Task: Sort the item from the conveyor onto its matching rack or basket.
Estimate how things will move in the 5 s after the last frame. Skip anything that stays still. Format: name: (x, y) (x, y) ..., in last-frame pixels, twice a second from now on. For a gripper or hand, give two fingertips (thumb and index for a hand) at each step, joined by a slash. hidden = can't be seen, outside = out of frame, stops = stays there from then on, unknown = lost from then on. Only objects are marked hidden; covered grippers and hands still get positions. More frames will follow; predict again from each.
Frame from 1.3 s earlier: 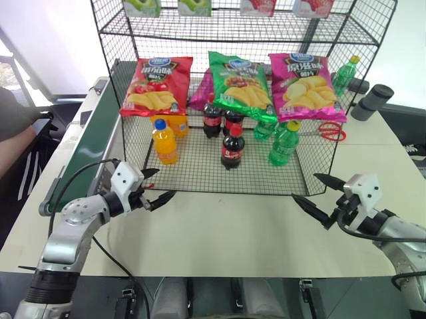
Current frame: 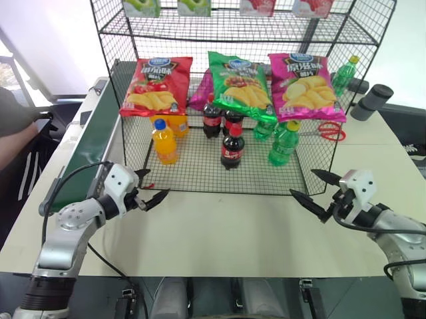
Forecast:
cola bottle with red cap: (232, 148) (232, 148) (232, 148) (230, 147) (58, 73) (57, 57) (99, 55) (116, 60) (108, 68) (99, 78) (91, 94)
left gripper: (150, 170)/(170, 189) (142, 166)/(164, 183) (141, 169)/(162, 185) (140, 168)/(162, 184) (141, 165)/(163, 181) (116, 158)/(142, 169) (85, 149)/(116, 156) (59, 156)/(93, 156) (52, 158)/(87, 156) stops
right gripper: (311, 170)/(290, 189) (307, 168)/(286, 187) (304, 170)/(284, 189) (302, 169)/(282, 188) (299, 168)/(278, 186) (289, 166)/(269, 185) (277, 163)/(259, 184) (262, 164)/(244, 185) (260, 165)/(242, 188) (258, 166)/(240, 187) (256, 166)/(238, 187)
human hand: outside (97, 118)/(106, 132) (233, 128)/(251, 137) (230, 127)/(239, 126) outside outside (102, 28)/(113, 29) (94, 7)/(102, 3) outside outside outside

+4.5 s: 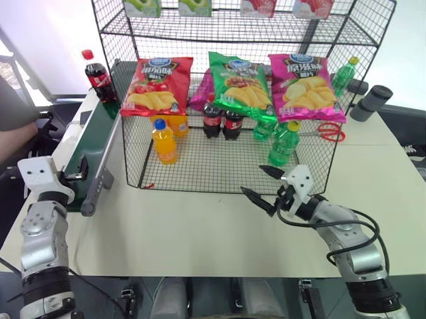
cola bottle with red cap: (99, 78) (91, 94) (82, 109) (72, 128) (59, 149) (54, 143) (151, 152) (211, 166) (223, 162) (228, 154) (232, 146)
left gripper: (51, 158)/(85, 155) (52, 157)/(86, 155) (53, 157)/(87, 155) (52, 157)/(86, 154) (51, 156)/(84, 153) (48, 149)/(80, 145) (148, 154)/(171, 167) (206, 162)/(222, 187) (202, 165)/(218, 188) (186, 165)/(204, 186) (170, 166)/(190, 183)
right gripper: (258, 166)/(240, 187) (256, 166)/(238, 187) (253, 167)/(235, 188) (251, 166)/(233, 188) (250, 167)/(233, 189) (248, 167)/(231, 190) (236, 156)/(221, 180) (232, 158)/(217, 182) (235, 154)/(218, 174) (238, 148)/(221, 162) (242, 142)/(223, 151)

